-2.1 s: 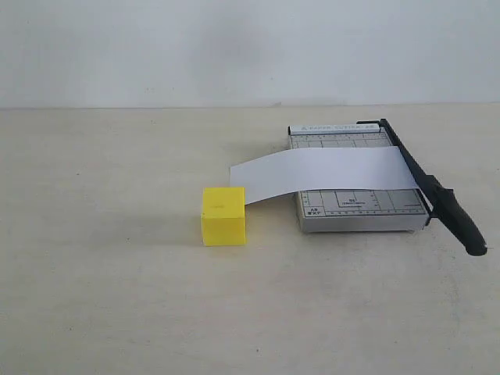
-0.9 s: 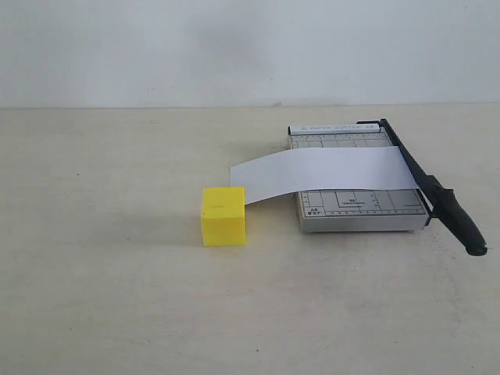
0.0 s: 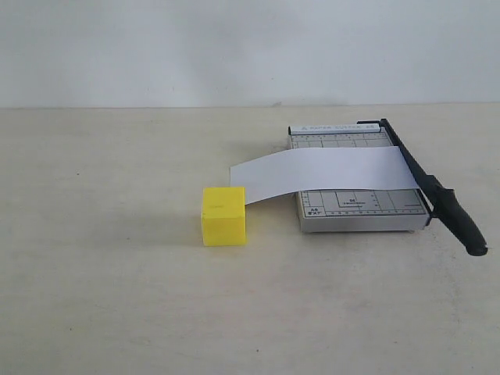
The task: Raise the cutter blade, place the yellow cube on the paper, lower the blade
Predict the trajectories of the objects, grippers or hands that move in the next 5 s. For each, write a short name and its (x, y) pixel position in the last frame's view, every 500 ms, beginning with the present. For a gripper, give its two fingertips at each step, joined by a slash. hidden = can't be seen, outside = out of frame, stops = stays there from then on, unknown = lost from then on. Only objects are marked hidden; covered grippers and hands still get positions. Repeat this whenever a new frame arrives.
black cutter blade arm: (434, 190) (434, 190) (434, 190) (435, 188) (440, 164) (448, 124) stops
robot's right gripper: outside (484, 188)/outside (460, 218)/(498, 206) (472, 222)/(494, 215) (482, 182)/outside (494, 107)/outside (471, 88)/outside outside outside outside outside

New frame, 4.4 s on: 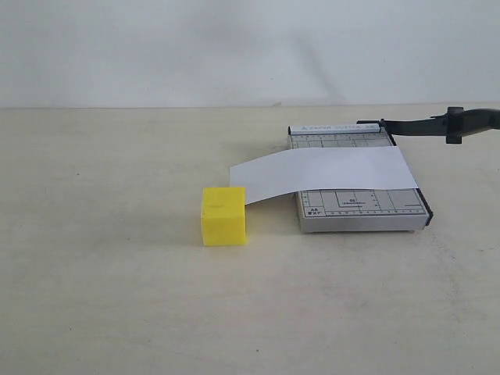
robot's left gripper: outside outside outside outside outside outside outside (109, 169)/(111, 172) (251, 188)/(253, 190) (342, 161)/(344, 163) (326, 167)/(328, 169)

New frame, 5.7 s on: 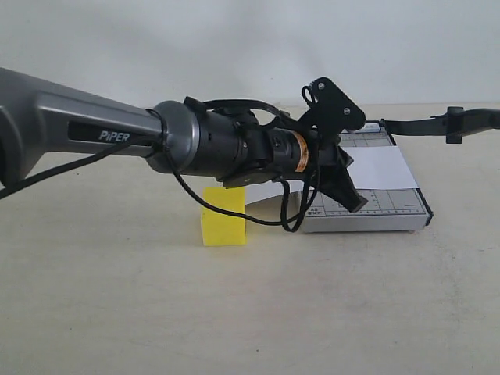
white paper strip: (322, 171) (322, 171) (327, 172) (344, 172) (353, 173) (357, 175) stops
robot's left gripper: (347, 162)/(349, 164) (358, 169)/(360, 171) (361, 178)/(363, 180) (387, 181)/(389, 183) (395, 179)/(397, 182) (394, 173)/(404, 186) (367, 126)/(387, 146) (285, 101)/(316, 113) (213, 165)/(247, 170) (189, 154)/(256, 158) (185, 153)/(253, 159)

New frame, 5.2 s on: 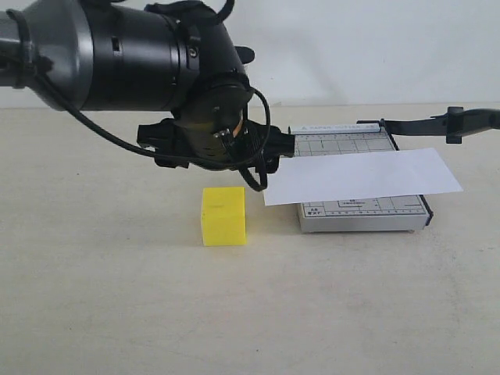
yellow cube: (223, 216) (223, 216) (223, 216) (221, 216) (217, 216) (221, 210) (263, 173) (328, 157) (358, 154) (355, 158) (355, 163)
robot's left gripper: (195, 162)/(260, 166) (204, 183)/(264, 180) (202, 192)/(270, 191) (191, 195)/(259, 195) (192, 211)/(257, 214) (195, 203)/(239, 209) (246, 149)/(289, 162) (327, 135)/(364, 155) (359, 121)/(381, 158) (353, 143)/(373, 179) (354, 141)/(375, 176)

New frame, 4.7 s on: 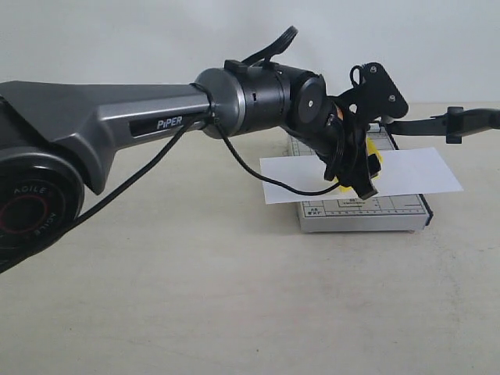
robot's left gripper: (354, 141)/(374, 177) (353, 142)/(376, 176) (355, 135)/(380, 169) (352, 133)/(383, 173) (352, 127)/(384, 170) (376, 122)/(379, 124) (369, 104)/(372, 105) (211, 164)/(214, 166) (114, 241)/(117, 242) (110, 267)/(113, 269) (42, 287)/(45, 291)

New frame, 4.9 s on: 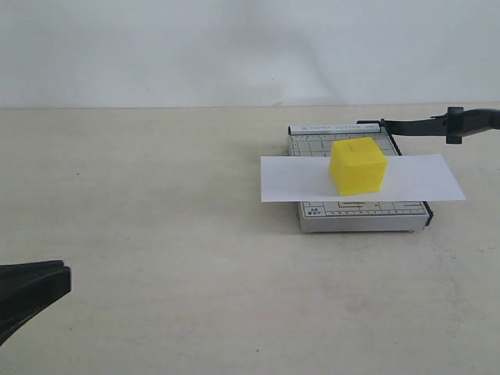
robot's left gripper: (64, 279)/(66, 283) outside outside outside outside outside outside outside outside stops

